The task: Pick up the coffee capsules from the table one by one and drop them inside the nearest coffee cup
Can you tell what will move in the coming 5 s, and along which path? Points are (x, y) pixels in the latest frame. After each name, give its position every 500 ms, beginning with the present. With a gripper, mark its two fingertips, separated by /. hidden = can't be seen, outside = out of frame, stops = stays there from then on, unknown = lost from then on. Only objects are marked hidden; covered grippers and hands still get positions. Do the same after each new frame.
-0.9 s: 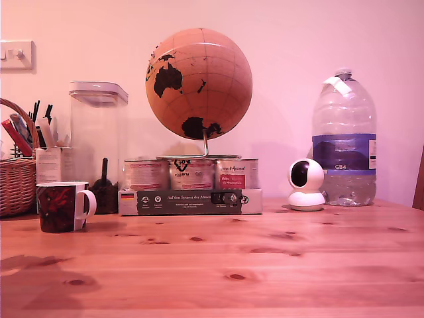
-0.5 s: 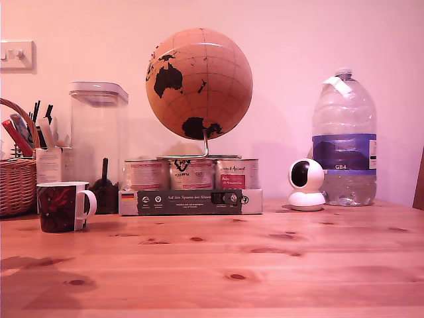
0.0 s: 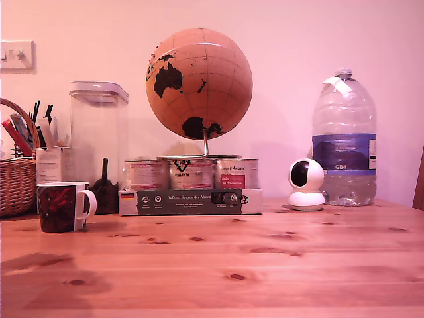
tan coffee capsule: hidden (1, 151) (10, 144) (27, 145) (49, 152) (60, 159) (57, 167) (55, 172) hidden hidden hidden
gripper: outside outside/(10, 150) (14, 127)/(32, 125) (52, 129)/(68, 127) (70, 140)/(85, 138) (72, 169)/(86, 166) (70, 174)/(85, 171) (62, 173)/(80, 171) (53, 170)/(90, 165) (61, 147)/(80, 145) (50, 128)/(50, 128)

